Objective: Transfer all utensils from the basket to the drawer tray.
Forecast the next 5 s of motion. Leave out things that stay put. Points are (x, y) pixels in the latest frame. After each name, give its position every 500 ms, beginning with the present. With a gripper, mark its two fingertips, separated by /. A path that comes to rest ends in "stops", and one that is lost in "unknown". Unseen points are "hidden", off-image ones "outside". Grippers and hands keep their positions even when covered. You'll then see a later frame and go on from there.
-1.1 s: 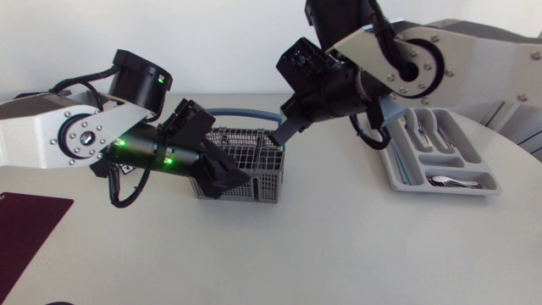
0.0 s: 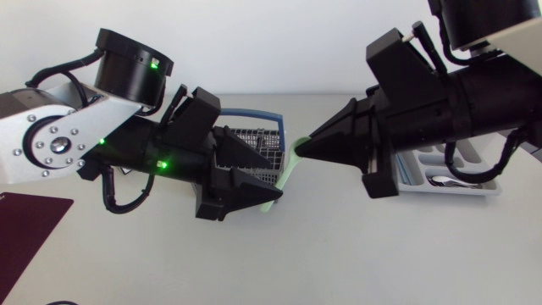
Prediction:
light green plastic spoon: (285, 173) (286, 179) (286, 180) (287, 176) (288, 156) (289, 137) (286, 127) (283, 120) (279, 112) (277, 115) (294, 125)
robot's left gripper: (271, 163)/(283, 198) (281, 188)/(285, 225) (283, 200)/(285, 215) (285, 209)/(285, 210) (287, 173)/(287, 174) (291, 149)/(291, 149) (284, 130)/(284, 130) (282, 130)/(282, 130) (279, 129)/(280, 129) (275, 127)/(284, 132) (260, 136)/(284, 152)
robot's right gripper: (296, 153)/(296, 152) (299, 158)/(299, 157) (298, 157)/(299, 156) (297, 156)/(300, 149) (300, 135)/(313, 123) (284, 122)/(302, 117) (274, 116)/(288, 115) (274, 112)/(281, 111) (273, 111)/(275, 111) (272, 112)/(274, 112) (284, 121)/(285, 121)

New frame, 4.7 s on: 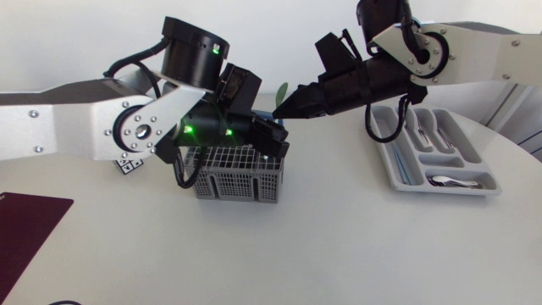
light green plastic spoon: (277, 117) (306, 130) (376, 151) (444, 162) (468, 167) (469, 171) (463, 176) (457, 180) hidden hidden hidden
robot's left gripper: (270, 123)/(290, 134) (253, 137)/(281, 159) (239, 147)/(266, 177) (233, 149)/(260, 179) (232, 150)/(259, 181) (211, 151)/(239, 181) (187, 151)/(216, 180) (154, 154)/(184, 179) (132, 165)/(164, 185) (104, 157)/(142, 174) (94, 157)/(136, 176)
robot's right gripper: (273, 116)/(274, 116) (298, 128)/(299, 127) (369, 152)/(370, 151) (440, 165)/(440, 163) (467, 174)/(467, 173) (465, 178)/(467, 171) (460, 181)/(469, 149) (380, 184)/(396, 151) (323, 192)/(345, 160) (327, 184)/(356, 156) (360, 184)/(398, 155)

